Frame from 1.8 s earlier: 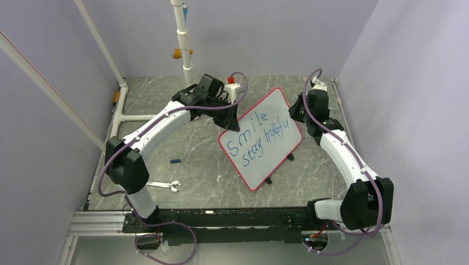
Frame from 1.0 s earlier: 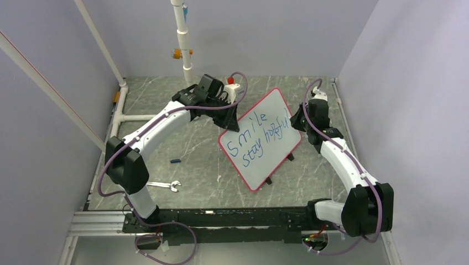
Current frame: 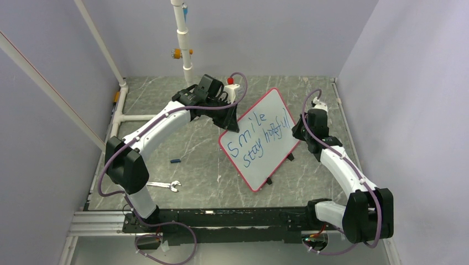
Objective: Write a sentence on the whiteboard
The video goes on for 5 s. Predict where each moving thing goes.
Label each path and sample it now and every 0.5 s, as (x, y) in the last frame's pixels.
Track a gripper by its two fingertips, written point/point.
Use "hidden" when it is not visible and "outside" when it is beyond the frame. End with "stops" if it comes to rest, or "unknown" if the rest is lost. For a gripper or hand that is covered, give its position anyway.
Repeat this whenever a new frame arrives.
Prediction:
white marker pen: (298, 130) (301, 128) (304, 126) (307, 124) (309, 126) (310, 129) stops
robot's left gripper: (237, 130)/(239, 131) (238, 130)/(239, 131) (238, 130)/(239, 131) (238, 130)/(239, 130) (237, 131)/(238, 132) (234, 135)/(236, 135) (235, 133)/(237, 133) (232, 132)/(236, 135) (231, 127)/(240, 133) (228, 120)/(238, 127) (187, 128)/(203, 136)
robot's right gripper: (293, 129)/(295, 129) (295, 130)/(297, 131) (296, 122)/(297, 123) (302, 121)/(304, 122) (305, 124)/(307, 124) (305, 127)/(307, 128) stops

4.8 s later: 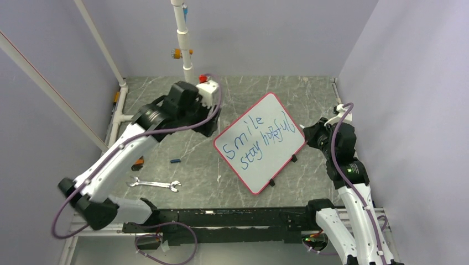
white marker pen: (310, 131) (309, 131) (307, 132) (307, 132) (306, 132) (305, 132) (305, 132) (304, 132) (304, 132) (302, 133) (297, 132)
robot's left gripper: (202, 118)/(217, 127) (171, 153)/(188, 158) (172, 159)/(186, 161) (176, 161)/(188, 161) (177, 155)/(188, 155) (175, 160)/(183, 157) (178, 156)/(180, 156) (193, 158)/(195, 158) (195, 160)/(200, 161) (196, 160)/(196, 160) (191, 149)/(191, 149)
robot's right gripper: (306, 129)/(307, 129) (303, 129)/(305, 130) (304, 129)/(305, 130) (303, 130)/(305, 131) (302, 130)/(303, 131) (302, 131)/(303, 131) (301, 131)/(303, 131) (301, 131)/(302, 131) (301, 131)/(302, 131) (301, 131)/(302, 131) (294, 130)/(295, 131)

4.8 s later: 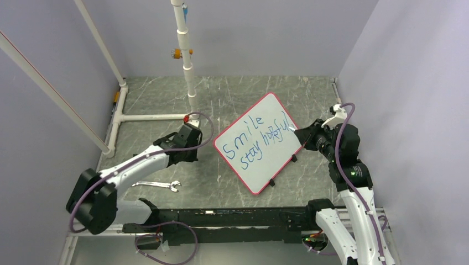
white marker pen: (300, 133) (292, 130) (281, 131) (266, 140) (256, 145) (250, 146) (244, 147) (242, 148) (240, 148) stops
blue marker cap: hidden (188, 132) (207, 139) (220, 147) (223, 151) stops
robot's left gripper: (193, 156)/(193, 156) (188, 136)/(188, 136) (205, 141)/(205, 141) (220, 150)/(220, 150) stops
robot's right gripper: (297, 131)/(298, 131) (289, 128)/(291, 128) (280, 128)/(281, 128) (268, 139)/(268, 138) (252, 148)/(252, 147) (245, 149)/(245, 148) (242, 147)/(243, 146) (241, 147)/(242, 146) (240, 147)/(241, 147) (237, 147)/(238, 147) (230, 149)/(231, 148)

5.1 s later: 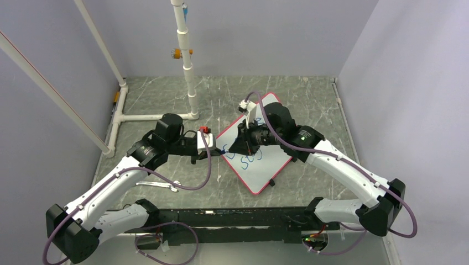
white marker pen: (237, 149) (233, 150) (227, 151) (223, 151) (220, 149) (218, 147) (215, 142) (212, 138) (193, 142) (184, 156) (188, 164)
blue marker cap: (221, 152) (218, 154) (212, 155) (209, 156) (208, 154) (207, 152) (205, 150) (203, 147) hidden hidden hidden
robot's left gripper: (221, 154)/(221, 154) (219, 154)/(219, 154) (212, 156)/(212, 156) (207, 159)/(207, 159) (204, 158)/(204, 158) (212, 146)/(213, 152) (215, 150)/(215, 152) (209, 146)/(210, 148) (192, 158)/(194, 158) (185, 173)/(187, 172) (181, 174)/(191, 171)
robot's right gripper: (229, 150)/(230, 149) (227, 151)/(228, 150) (218, 152)/(219, 151) (211, 156)/(213, 154) (207, 154)/(208, 153) (211, 148)/(213, 147) (215, 147)/(216, 146) (217, 149)/(236, 136) (245, 136)/(266, 126) (248, 142)/(270, 134) (252, 146)/(273, 138)

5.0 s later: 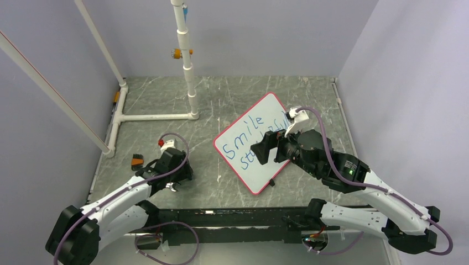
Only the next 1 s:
robot's left gripper: (179, 174)/(192, 171) (170, 146)/(187, 145) (155, 122)/(178, 126)
robot's right gripper: (252, 146)/(274, 138) (257, 146)/(278, 140) (263, 154)/(283, 149)

